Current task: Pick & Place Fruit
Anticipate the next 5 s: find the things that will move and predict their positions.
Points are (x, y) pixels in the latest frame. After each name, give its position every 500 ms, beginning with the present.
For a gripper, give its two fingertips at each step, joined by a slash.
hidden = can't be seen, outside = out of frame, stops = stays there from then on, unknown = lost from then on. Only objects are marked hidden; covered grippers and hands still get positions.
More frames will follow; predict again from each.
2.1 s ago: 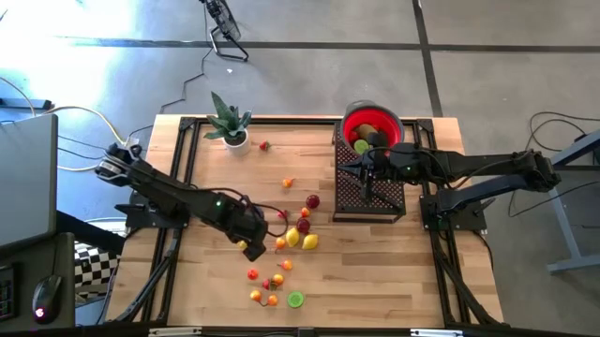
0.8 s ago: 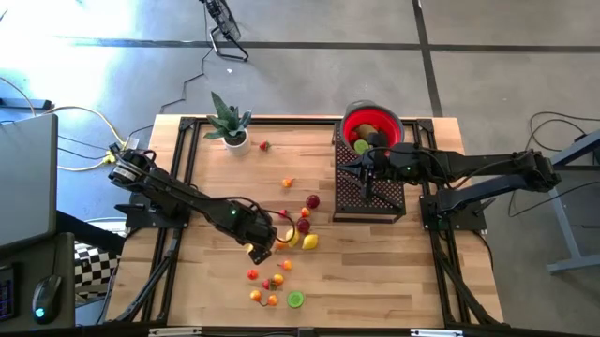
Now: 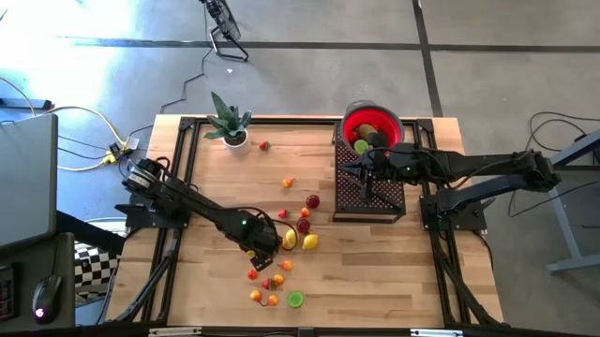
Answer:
robot's left gripper: (250, 240)/(260, 257) (249, 239)/(259, 256) (247, 240)/(255, 253) (250, 238)/(258, 250) (258, 234)/(267, 246) (257, 236)/(265, 247) (256, 236)/(265, 248) (257, 237)/(264, 247) (257, 237)/(264, 247) (257, 237)/(264, 247) (268, 231)/(274, 241)

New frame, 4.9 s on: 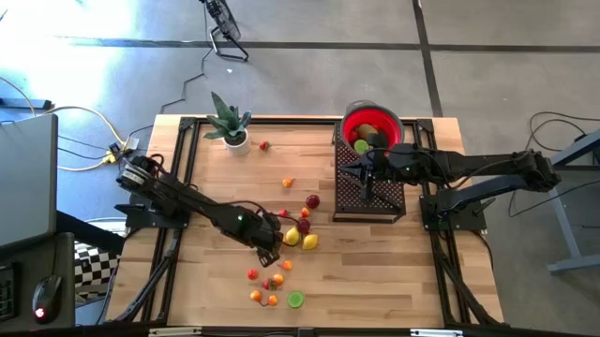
yellow lemon: hidden hidden (289, 171) (298, 137) (316, 127) (334, 120) (344, 121) (347, 122) (350, 121) (353, 125) (352, 129)
robot's left gripper: (265, 235)/(271, 245) (276, 207)/(282, 217) (294, 166)/(298, 177) (302, 131)/(305, 142) (320, 128)/(321, 139) (341, 116)/(342, 127) (351, 117)/(353, 128) (352, 115)/(354, 126) (358, 120)/(361, 131) stops
robot's right gripper: (340, 168)/(340, 167) (342, 169)/(342, 169) (342, 168)/(342, 168) (345, 150)/(345, 150) (355, 133)/(356, 133) (365, 128)/(366, 128) (376, 121)/(376, 121) stops

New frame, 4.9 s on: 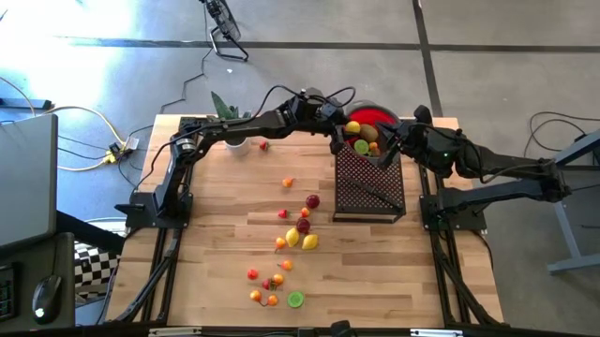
robot's left gripper: (356, 123)/(359, 135) (357, 122)/(360, 134) (358, 121)/(360, 128) (359, 123)/(359, 126) (359, 125)/(360, 127) (358, 123)/(359, 124) (340, 112)/(341, 114) (314, 124)/(315, 126) (284, 136)/(284, 137) (274, 159)/(275, 161) (274, 184)/(275, 186)
robot's right gripper: (375, 123)/(375, 123) (375, 123)/(375, 123) (375, 123)/(375, 123) (375, 123)/(375, 123) (375, 123)/(375, 123) (375, 123)/(375, 123) (375, 123)/(375, 123) (375, 124)/(375, 124) (370, 126)/(370, 126) (362, 133)/(362, 133) (355, 144)/(355, 144)

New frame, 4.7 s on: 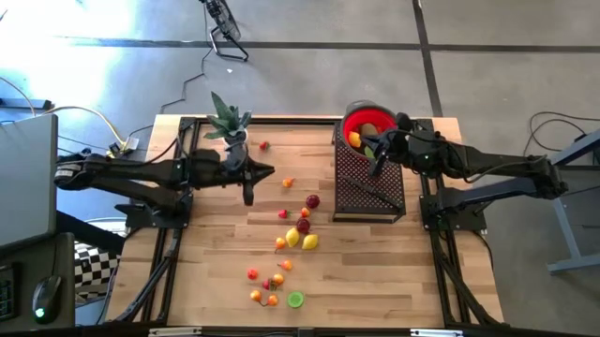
robot's left gripper: (275, 169)/(275, 171) (273, 185)/(274, 188) (271, 184)/(271, 186) (269, 184)/(269, 187) (268, 185)/(268, 187) (268, 185)/(268, 188) (268, 185)/(268, 188) (268, 186)/(268, 189) (262, 175)/(262, 177) (239, 177)/(239, 180) (238, 180)/(238, 183)
robot's right gripper: (359, 136)/(359, 136) (354, 146)/(354, 146) (349, 146)/(349, 145) (336, 174)/(336, 174) (330, 195)/(330, 195) (318, 210)/(318, 210) (319, 232)/(319, 232) (312, 233)/(312, 233) (309, 240)/(309, 240) stops

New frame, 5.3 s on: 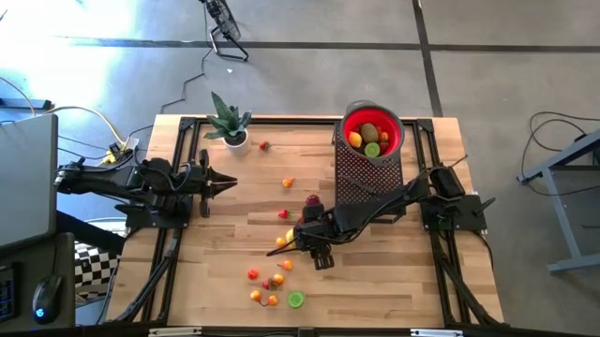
yellow lemon: hidden hidden hidden hidden hidden hidden (335, 229) (336, 230) (340, 232) (345, 233) (348, 234)
robot's right gripper: (309, 248)/(306, 235) (309, 251)/(306, 236) (312, 252)/(308, 238) (309, 250)/(308, 235) (315, 245)/(320, 231) (332, 242)/(338, 228) (329, 246)/(335, 232) (333, 255)/(338, 242) (335, 250)/(336, 250) (341, 254)/(341, 254) (356, 238)/(356, 238)

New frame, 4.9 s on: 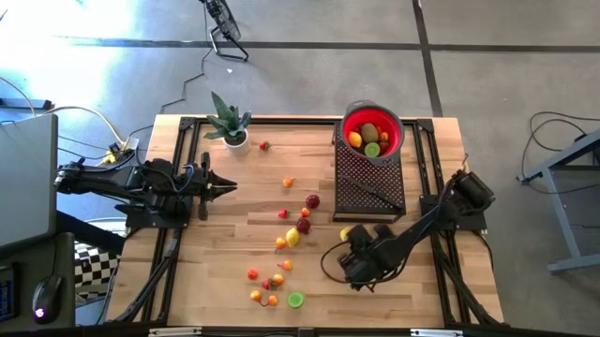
yellow lemon: (348, 234) (347, 236) (346, 236) (340, 237) (327, 239) (316, 241) (308, 241) (306, 241) (306, 241) hidden hidden
robot's right gripper: (353, 241)/(353, 241) (360, 231)/(360, 231) (356, 228)/(356, 228) (345, 229)/(345, 229) (332, 233)/(332, 233) (323, 232)/(323, 232) (307, 236)/(307, 236) (308, 224)/(308, 224) (307, 232)/(307, 232) (312, 237)/(312, 237) (306, 242)/(307, 232)

